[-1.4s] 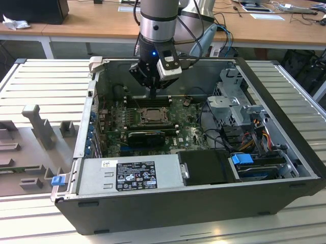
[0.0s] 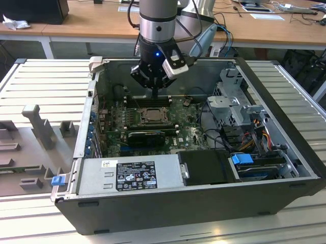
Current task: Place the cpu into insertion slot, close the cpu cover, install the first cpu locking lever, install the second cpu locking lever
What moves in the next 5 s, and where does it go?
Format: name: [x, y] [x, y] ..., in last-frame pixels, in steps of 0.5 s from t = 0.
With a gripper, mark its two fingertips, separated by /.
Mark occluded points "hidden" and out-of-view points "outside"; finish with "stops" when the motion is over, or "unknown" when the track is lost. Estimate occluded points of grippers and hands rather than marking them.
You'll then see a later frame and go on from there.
gripper: [155, 98]/[155, 98] [154, 98]/[153, 98] [152, 98]/[151, 98] [138, 100]/[137, 100] [136, 100]/[136, 100] [133, 100]/[133, 100] [129, 100]/[129, 100] [128, 99]/[128, 99] [127, 98]/[127, 98] [127, 97]/[127, 97] [130, 96]/[130, 96]

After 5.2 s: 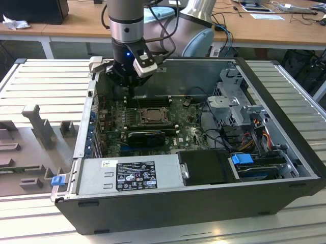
metal CPU locking lever: [138, 101] [141, 101] [143, 101] [146, 102] [148, 102] [150, 103] stops
gripper: [132, 96]/[132, 96] [134, 96]/[133, 96] [136, 97]/[136, 97] [139, 97]/[139, 97] [143, 96]/[143, 96] [144, 98]/[144, 98] [145, 99]/[145, 99] [145, 99]/[145, 99] [148, 100]/[148, 100] [150, 100]/[150, 100] [151, 101]/[151, 101]

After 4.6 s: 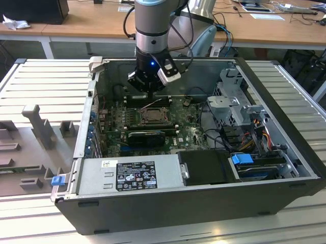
gripper: [150, 100]/[150, 101] [152, 101]/[151, 101] [153, 101]/[153, 101] [154, 101]/[154, 101] [155, 102]/[155, 102] [156, 103]/[156, 103] [157, 104]/[157, 104] [157, 105]/[157, 105] stops

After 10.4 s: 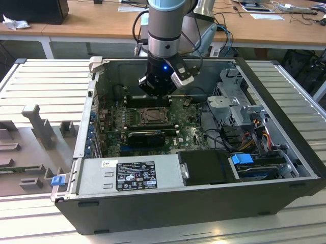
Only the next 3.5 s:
gripper: [159, 104]/[159, 104] [159, 102]/[159, 102] [159, 99]/[159, 99] [160, 101]/[159, 101] [160, 105]/[160, 105] [161, 110]/[161, 110] [161, 113]/[161, 113] [160, 116]/[160, 116]

